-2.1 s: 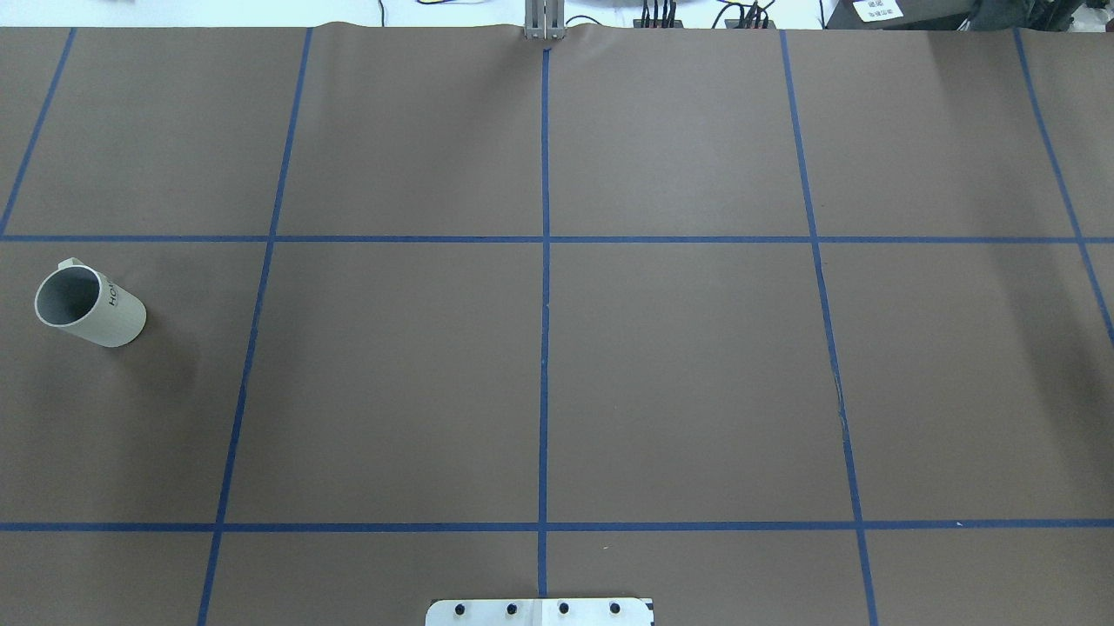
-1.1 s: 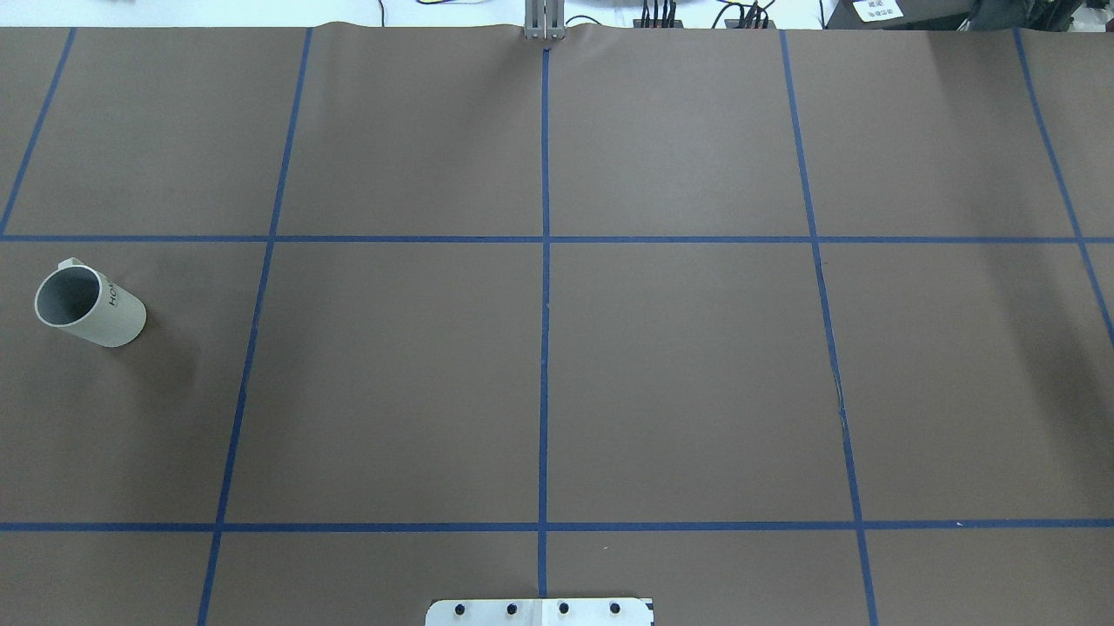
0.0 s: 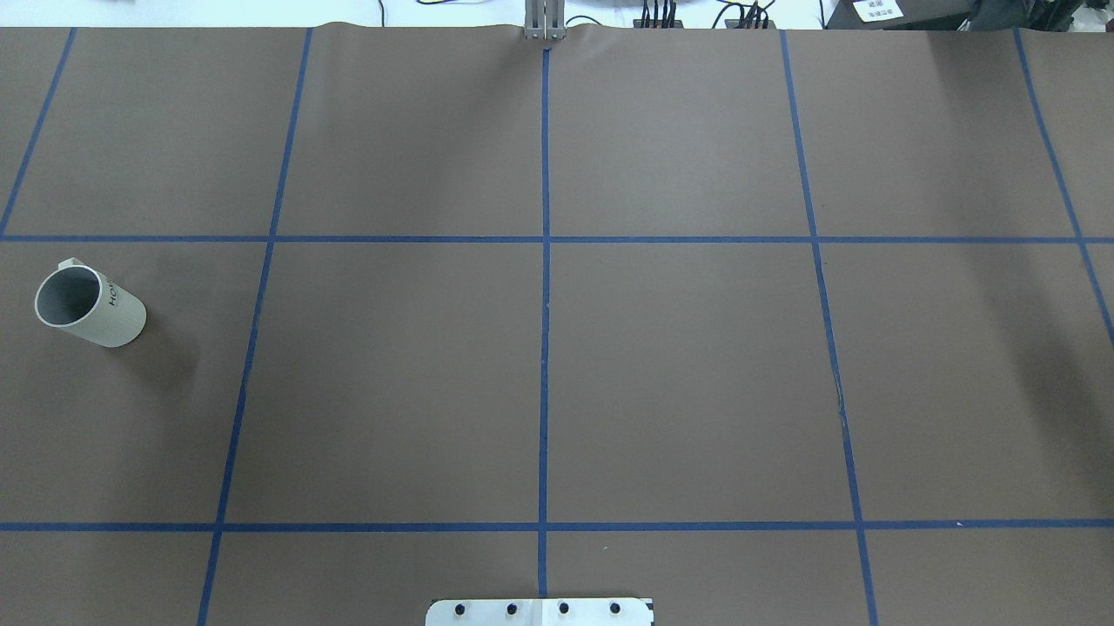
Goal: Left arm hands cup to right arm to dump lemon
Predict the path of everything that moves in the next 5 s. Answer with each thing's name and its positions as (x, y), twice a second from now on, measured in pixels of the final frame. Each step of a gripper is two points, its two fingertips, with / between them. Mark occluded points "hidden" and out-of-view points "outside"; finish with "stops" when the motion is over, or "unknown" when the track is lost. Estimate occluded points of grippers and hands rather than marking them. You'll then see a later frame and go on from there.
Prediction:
white mug: (91, 304) (91, 304) (91, 304) (91, 304) (91, 304) (91, 304) (91, 304) (99, 306) (111, 296) (131, 242) (180, 195)
robot's left gripper: outside outside/(18, 259) outside/(43, 272) outside/(62, 284) (11, 284)/(71, 294) (23, 289)/(75, 298) (34, 288)/(78, 296) (46, 289)/(74, 294) (76, 293)/(79, 294) (88, 238)/(91, 238) (130, 176)/(133, 176)
robot's right gripper: outside outside outside outside outside outside outside outside outside outside (1002, 111)/(1067, 96)

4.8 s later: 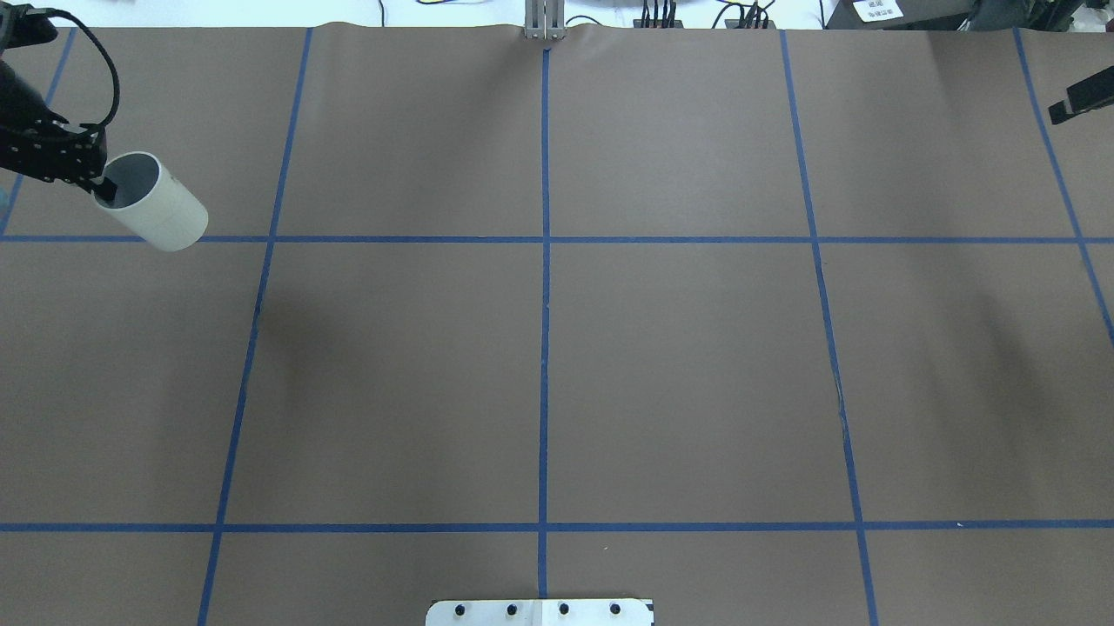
white mug: (151, 202) (240, 179) (329, 157) (400, 134) (453, 117) (497, 115) (529, 132) (552, 149) (557, 167) (563, 183) (571, 196)
robot's left gripper: (110, 198)/(113, 198) (187, 140)/(190, 139) (281, 139)/(284, 137) (363, 139)/(366, 138) (414, 115)/(417, 114) (458, 114)/(461, 113) (501, 135)/(504, 133) (512, 145)/(516, 144) (522, 168)/(525, 167) (523, 175)/(527, 174) (532, 192)/(535, 191)
robot's right gripper: (1057, 118)/outside (876, 113)/(939, 90) (708, 165)/(770, 136) (587, 235)/(652, 198) (557, 251)/(625, 216) (548, 250)/(618, 216) (547, 260)/(615, 229) (546, 261)/(614, 230) (546, 260)/(614, 228) (551, 254)/(619, 223) (553, 252)/(621, 221)

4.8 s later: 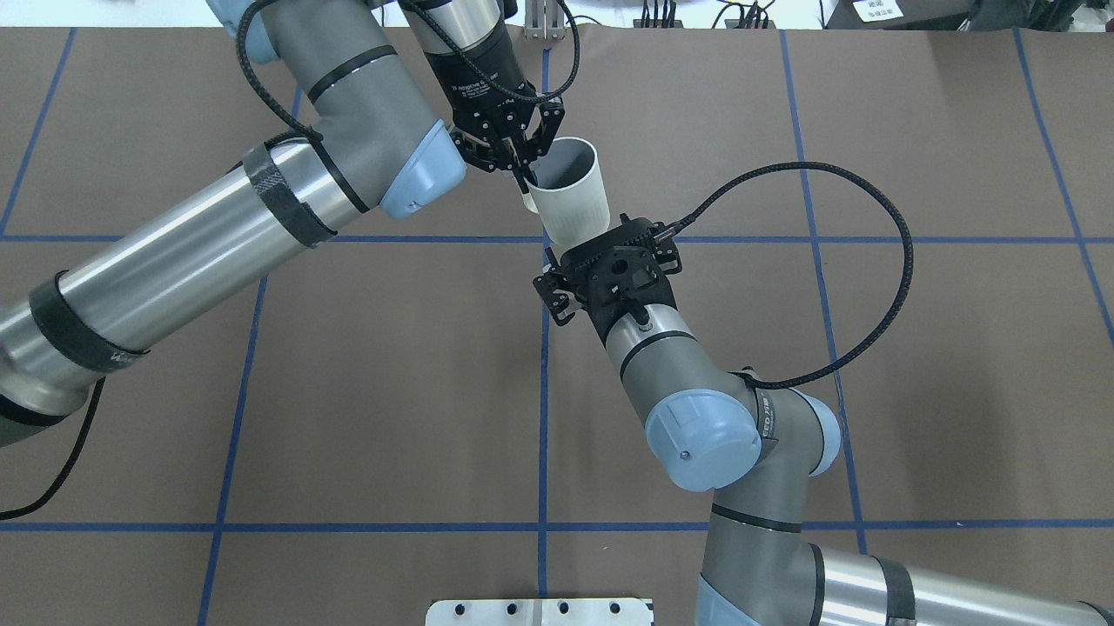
white mug: (569, 193) (575, 203) (582, 210) (586, 211) (589, 212) (596, 209) (615, 202) (633, 196) (690, 191) (859, 194) (1043, 237)
robot's left gripper: (529, 187)/(532, 186) (535, 200)/(539, 200) (543, 208)/(547, 207) (547, 209)/(551, 208) (549, 209)/(552, 208) (550, 209)/(554, 208) (533, 220)/(568, 211) (497, 209)/(574, 188) (457, 149)/(533, 123) (431, 123)/(506, 95) (414, 114)/(488, 89)
robot's right gripper: (553, 252)/(620, 221) (553, 252)/(620, 221) (553, 250)/(621, 220) (555, 248)/(623, 217) (557, 244)/(625, 214) (558, 245)/(626, 215) (558, 243)/(618, 216) (563, 242)/(623, 216) (653, 214)/(715, 197) (812, 220)/(873, 209) (980, 260)/(1039, 250)

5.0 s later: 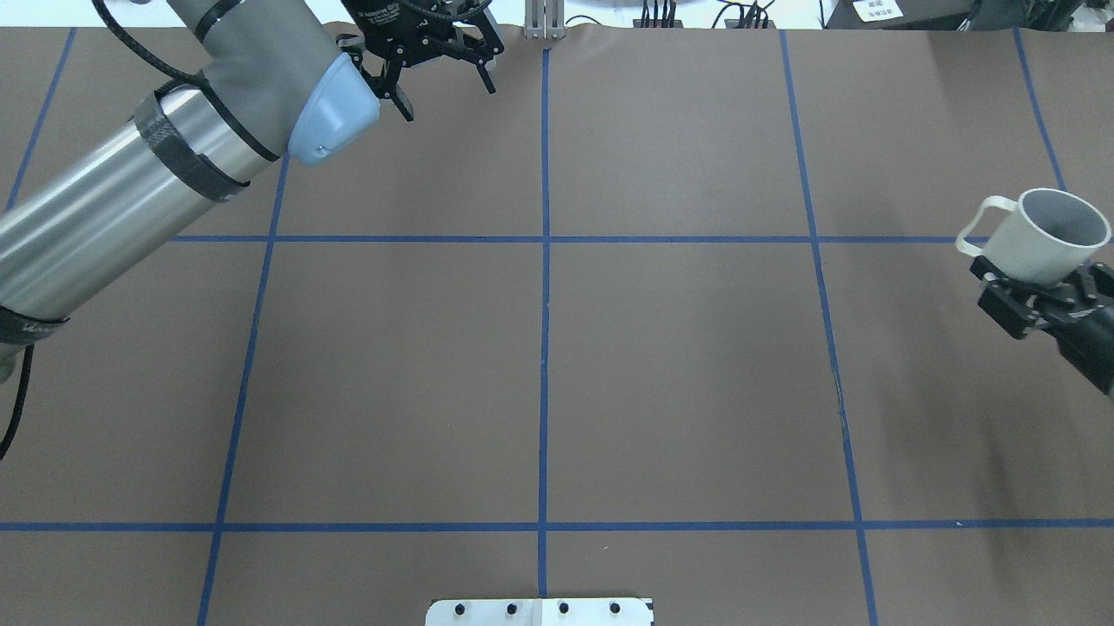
robot's left gripper: (415, 115)/(489, 90) (377, 98)/(449, 86) (288, 76)/(359, 74) (221, 57)/(291, 62) (214, 53)/(285, 58) (205, 44)/(277, 51) stops
robot's right gripper: (973, 259)/(1033, 248) outside outside outside outside outside outside outside outside outside outside

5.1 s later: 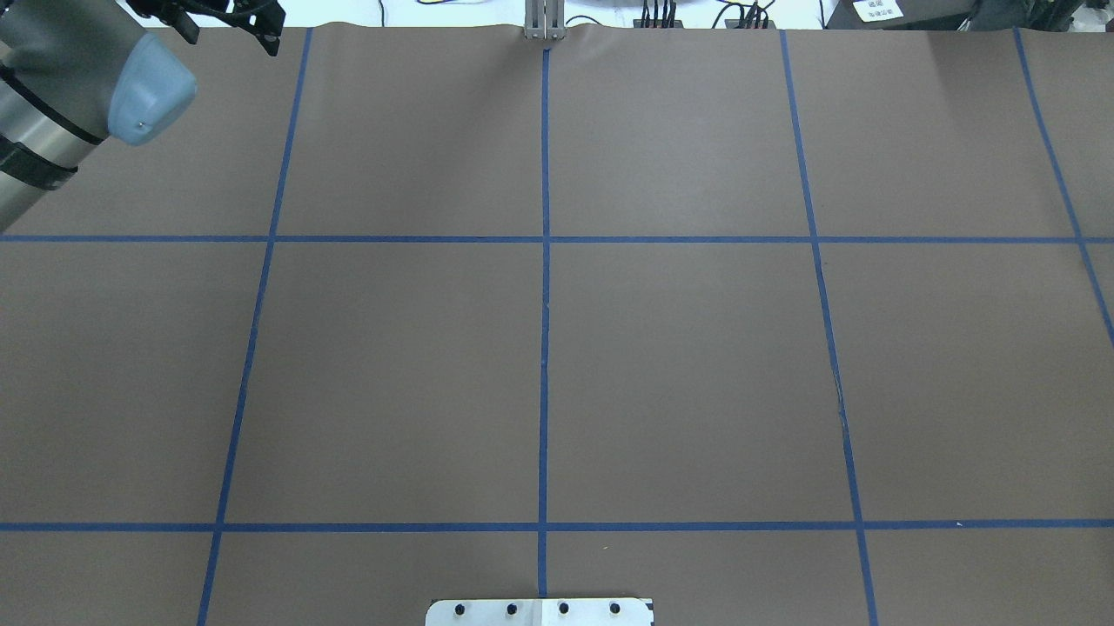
white mug: hidden hidden hidden hidden (1067, 76) (981, 82) (830, 92) (680, 101) (593, 111) (562, 121) (550, 125)
robot's left gripper: (199, 39)/(273, 51) (199, 40)/(272, 52) (201, 46)/(274, 58) (205, 54)/(278, 64) (214, 66)/(285, 73) (218, 70)/(289, 74) (226, 71)/(297, 70) (276, 66)/(345, 52) (379, 96)/(449, 70) (413, 104)/(484, 78) (431, 119)/(498, 95)
robot's right gripper: outside outside outside outside (1074, 114)/outside (928, 103)/(988, 79) (737, 102)/(797, 76) (623, 129)/(684, 106) (561, 150)/(622, 128) (539, 160)/(599, 138) (535, 162)/(596, 140)

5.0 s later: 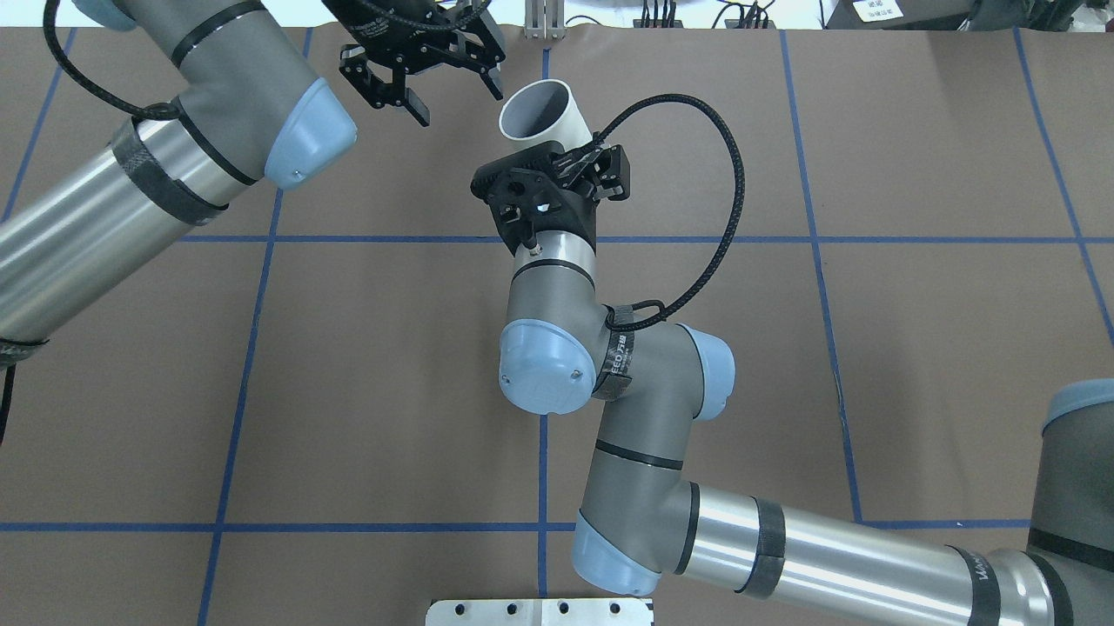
white mug: (550, 125) (550, 125) (550, 125) (550, 125) (550, 125) (550, 125) (551, 125) (558, 125) (548, 110) (490, 60) (373, 15)
robot's left gripper: (430, 118)/(497, 93) (450, 135)/(513, 114) (471, 138)/(527, 119) (481, 137)/(526, 122) (496, 138)/(527, 128) (501, 143)/(529, 135) (507, 148)/(529, 141) (523, 147)/(527, 145) (515, 134)/(519, 133) (453, 68)/(457, 67) outside
robot's right gripper: (535, 162)/(596, 140) (536, 162)/(597, 141) (535, 162)/(596, 141) (534, 162)/(595, 142) (534, 162)/(595, 142) (534, 162)/(595, 142) (534, 161)/(596, 141) (536, 166)/(602, 143) (537, 168)/(606, 144) (537, 166)/(605, 141) (575, 107)/(648, 84)

